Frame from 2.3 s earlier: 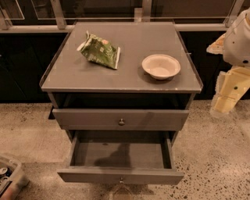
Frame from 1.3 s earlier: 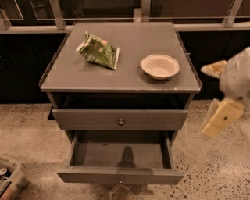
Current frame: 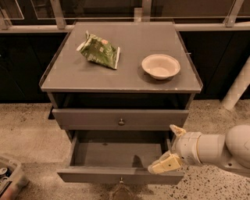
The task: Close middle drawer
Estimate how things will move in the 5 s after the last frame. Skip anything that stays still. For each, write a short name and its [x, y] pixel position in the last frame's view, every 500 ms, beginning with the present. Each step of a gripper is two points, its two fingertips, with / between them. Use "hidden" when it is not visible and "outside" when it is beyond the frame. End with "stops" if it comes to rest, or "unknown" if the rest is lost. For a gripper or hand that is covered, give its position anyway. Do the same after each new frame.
robot gripper: [171, 126]/[149, 170] [168, 128]/[149, 165] [163, 133]/[151, 157] [158, 140]/[154, 148] [157, 145]/[156, 148] [158, 157]/[157, 160] [158, 169]/[157, 172] [156, 178]/[155, 180] stops

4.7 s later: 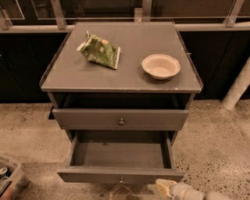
gray middle drawer: [121, 157] [121, 154] [121, 150] [122, 146] [122, 141] [122, 140] [122, 135] [122, 132] stops
robot gripper: [157, 180]/[156, 182] [156, 177]/[155, 179] [155, 173]/[154, 175] [153, 166]/[152, 168] [149, 155]/[148, 158] [149, 154]/[148, 156] [152, 148]/[151, 150] [152, 144]/[151, 146] [152, 144]/[151, 146] [153, 147]/[152, 149] [154, 149]/[153, 151]

